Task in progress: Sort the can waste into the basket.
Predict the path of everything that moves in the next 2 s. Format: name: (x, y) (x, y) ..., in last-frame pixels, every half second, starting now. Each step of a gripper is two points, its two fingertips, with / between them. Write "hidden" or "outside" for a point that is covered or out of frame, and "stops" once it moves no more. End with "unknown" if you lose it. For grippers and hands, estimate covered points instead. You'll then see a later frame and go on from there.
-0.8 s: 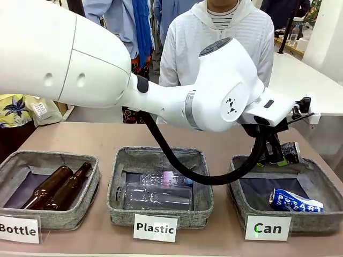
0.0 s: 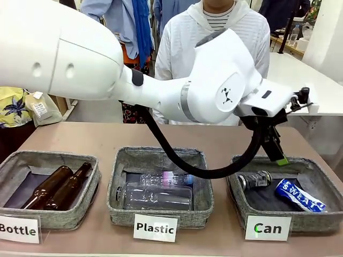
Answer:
black drink can: (255, 180) (257, 184) (258, 187) stops
robot's left gripper: (278, 159)/(273, 137) (230, 115)/(223, 99) (134, 64)/(133, 70) (55, 91)/(69, 104) (48, 109)/(61, 122)
robot's right gripper: outside outside (302, 130)/(304, 118) (258, 117)/(261, 98) (255, 116)/(258, 93)

